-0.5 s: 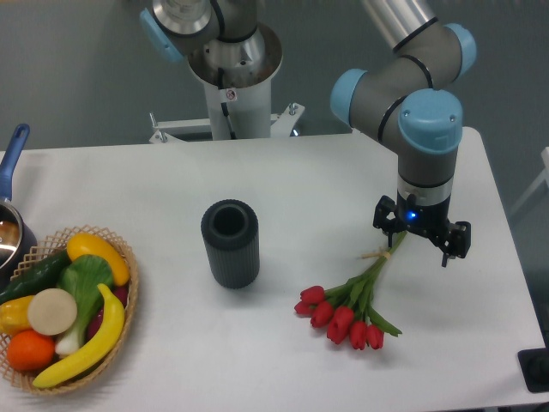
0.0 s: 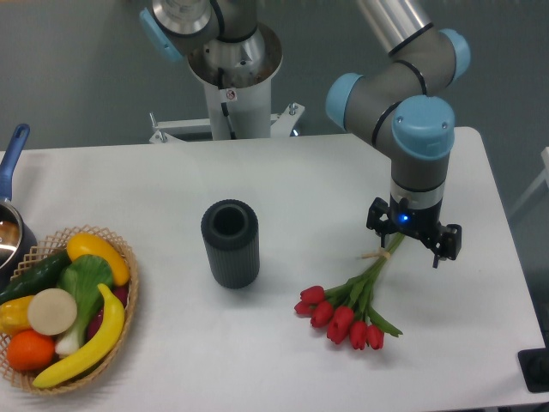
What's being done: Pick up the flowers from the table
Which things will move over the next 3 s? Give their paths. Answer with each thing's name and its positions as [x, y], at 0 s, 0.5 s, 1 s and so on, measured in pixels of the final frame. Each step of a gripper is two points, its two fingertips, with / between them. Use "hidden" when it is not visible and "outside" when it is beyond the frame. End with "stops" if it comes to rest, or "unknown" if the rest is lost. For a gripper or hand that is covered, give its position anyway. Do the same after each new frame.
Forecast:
bouquet of red tulips: [354, 297] [354, 297] [354, 297] [354, 297] [362, 301] [369, 305] [373, 307]
black robot gripper: [383, 247]/[435, 267] [370, 252]/[419, 274] [358, 257]/[402, 281] [346, 262]/[386, 288] [362, 264]/[391, 282] [379, 267]/[396, 276] [388, 269]/[399, 273]

